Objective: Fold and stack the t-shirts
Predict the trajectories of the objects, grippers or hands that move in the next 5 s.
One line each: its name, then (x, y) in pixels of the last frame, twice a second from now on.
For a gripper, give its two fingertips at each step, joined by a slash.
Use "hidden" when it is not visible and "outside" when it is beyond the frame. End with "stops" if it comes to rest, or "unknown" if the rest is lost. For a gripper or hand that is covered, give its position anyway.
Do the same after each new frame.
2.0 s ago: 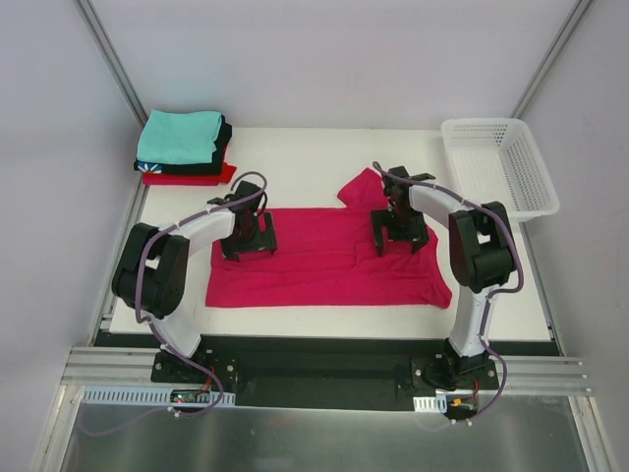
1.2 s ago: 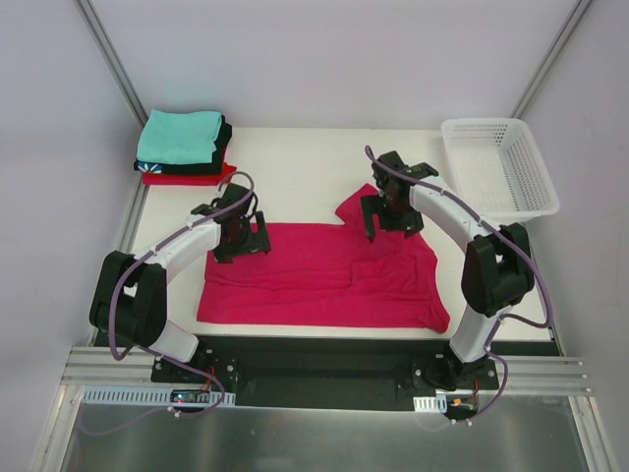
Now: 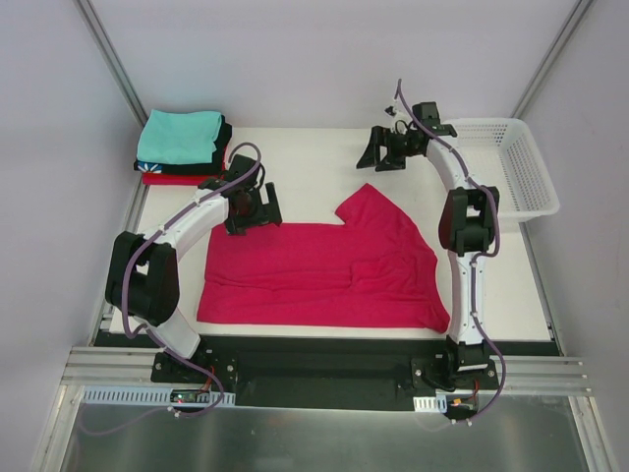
robot's left gripper: (246, 232)/(278, 223) (248, 235)/(280, 227) (248, 238)/(280, 230) (248, 241)/(280, 233) (233, 236)/(263, 223) (217, 208)/(242, 192) (203, 206)/(226, 193) (200, 227)/(220, 217) (207, 230)/(222, 223) (210, 221)/(221, 215) (213, 221)/(223, 216)
robot's right gripper: (359, 167)/(377, 170) (362, 172)/(377, 180) (360, 176)/(373, 185) (364, 191)/(366, 192) (365, 193)/(365, 193) (367, 189)/(367, 189) (368, 197)/(368, 197) (369, 192)/(369, 192) (368, 197)/(368, 197) stops

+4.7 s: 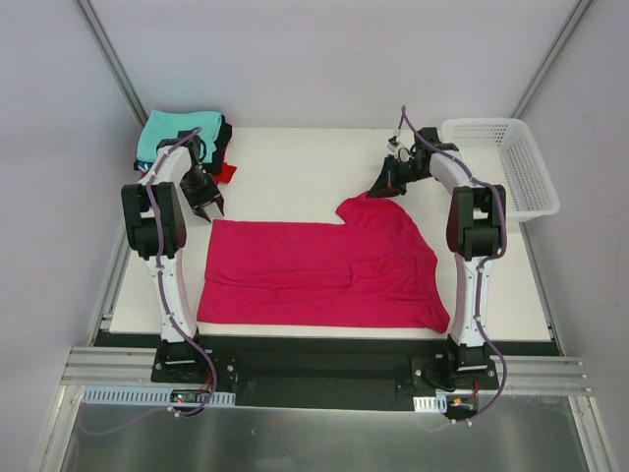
crimson t-shirt: (329, 271) (329, 271) (329, 271) (328, 263) (326, 255) (324, 252) (322, 244) (322, 242) (322, 243) (321, 247) (319, 251)
robot's left gripper: (211, 220)/(222, 214) (215, 223)/(224, 218) (218, 224)/(221, 223) (217, 210)/(219, 210) (221, 204)/(222, 204) (216, 206)/(216, 206) (211, 195)/(211, 195) (211, 195)/(212, 194) (211, 201)/(211, 201) (208, 206)/(209, 206) (205, 216)/(206, 215)
robot's right gripper: (368, 197)/(368, 197) (368, 197)/(368, 197) (369, 195)/(369, 195) (371, 170)/(371, 170) (377, 166)/(377, 166) (386, 160)/(386, 160) (386, 157)/(386, 157) (384, 150)/(384, 150) (384, 155)/(384, 155) (388, 165)/(388, 165) (387, 187)/(387, 187)

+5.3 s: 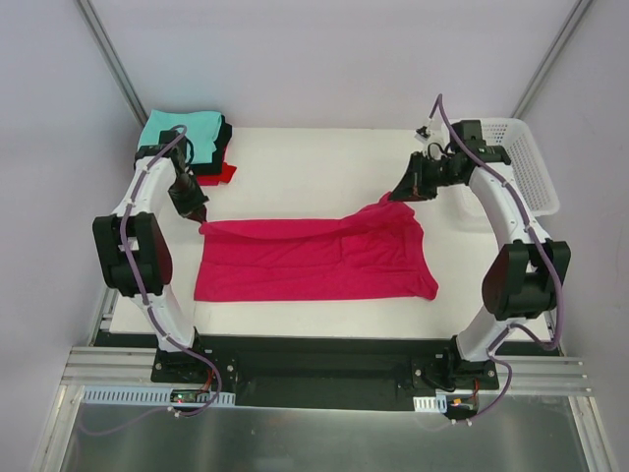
robot's left gripper: (204, 221)/(204, 221) (203, 230)/(204, 230) (202, 234)/(203, 233) (201, 238)/(201, 238) (196, 243)/(203, 240) (188, 246)/(209, 237) (190, 238)/(213, 229) stops
robot's right gripper: (390, 199)/(390, 199) (392, 223)/(392, 223) (391, 251)/(391, 251) (389, 266)/(389, 266) (389, 279)/(392, 279) (385, 277)/(403, 274) (370, 257)/(383, 254) (370, 258)/(371, 258) (363, 266)/(364, 265) (349, 295)/(352, 294) (339, 300)/(353, 292)

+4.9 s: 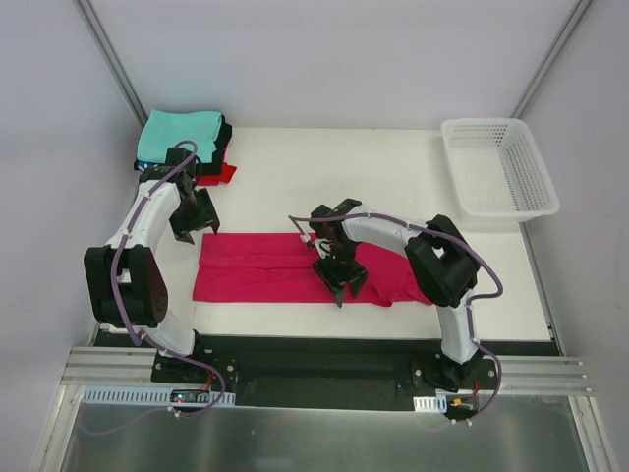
crimson t-shirt: (316, 266) (316, 266) (316, 266) (323, 263) (329, 260) (334, 257) (334, 255) (332, 250) stops
robot's left gripper: (194, 240)/(214, 233) (203, 241)/(221, 234) (224, 255)/(238, 249) (218, 257)/(232, 250) (224, 257)/(236, 252) (239, 258)/(252, 255) (240, 273)/(252, 270) (237, 291)/(248, 288) (246, 293)/(256, 291) (261, 294)/(273, 294) (256, 237)/(277, 235)
robot's right gripper: (341, 304)/(354, 296) (373, 256)/(373, 256) (382, 250)/(382, 250) (401, 245)/(401, 245) (405, 236)/(405, 236) (410, 238)/(415, 239) (403, 238)/(410, 239) (397, 221)/(405, 222) (389, 214)/(399, 216) (374, 206)/(400, 212) (388, 205)/(421, 204)

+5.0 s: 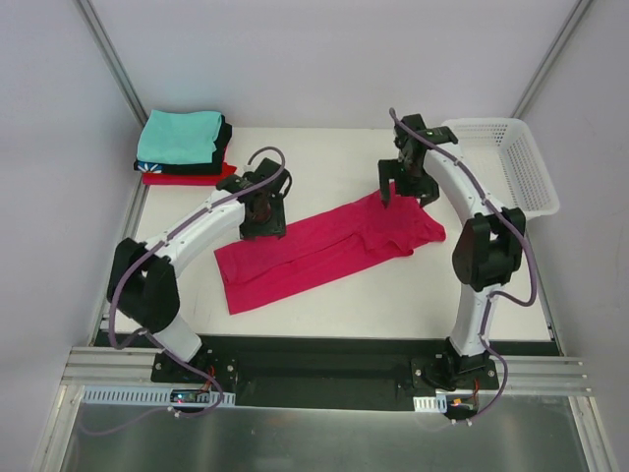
crimson t-shirt: (331, 250) (331, 250) (328, 250) (325, 258) (326, 266) (326, 266) (326, 266) (324, 264) (318, 262) stops
robot's left gripper: (256, 238)/(277, 236) (267, 239)/(284, 238) (269, 249)/(284, 248) (273, 274)/(287, 272) (285, 288)/(299, 286) (298, 242)/(313, 244) (311, 248)/(322, 252) (307, 262)/(317, 265) (308, 274)/(318, 278) (313, 271)/(325, 275) (314, 233)/(328, 237)
robot's right gripper: (388, 207)/(421, 206) (387, 215)/(418, 216) (384, 220)/(414, 222) (381, 211)/(410, 214) (374, 203)/(401, 207) (387, 204)/(419, 204) (392, 233)/(423, 233) (387, 228)/(417, 230) (371, 209)/(400, 212) (371, 214)/(400, 218) (385, 216)/(418, 220)

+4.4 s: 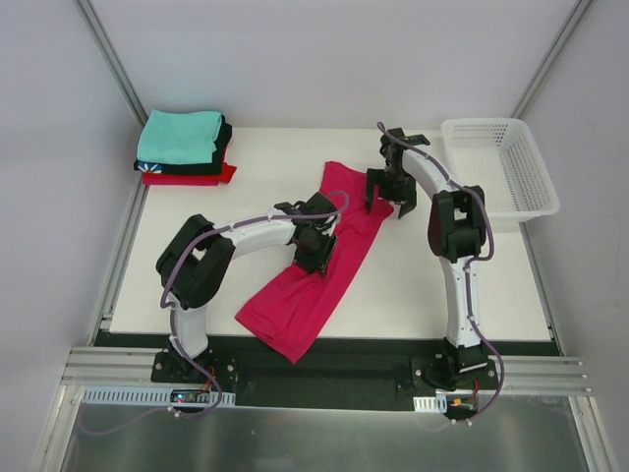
crimson t-shirt: (318, 262) (318, 262) (318, 262) (316, 258) (310, 250) (307, 247) (304, 243) (303, 242) (303, 242) (305, 243) (311, 250)
robot's left gripper: (314, 272)/(325, 276) (312, 244)/(326, 248) (332, 182)/(344, 183) (335, 197)/(345, 194) (307, 179)/(316, 174) (293, 170)/(303, 165) (258, 189)/(270, 187) (237, 223)/(251, 222) (227, 221)/(240, 219) stops
robot's right gripper: (370, 213)/(399, 216) (383, 212)/(415, 216) (387, 242)/(422, 246) (389, 250)/(424, 254) (397, 257)/(433, 262) (397, 269)/(433, 272) (355, 261)/(389, 260) (278, 296)/(308, 280) (283, 311)/(313, 296) (289, 317)/(318, 302) (307, 325)/(338, 311)

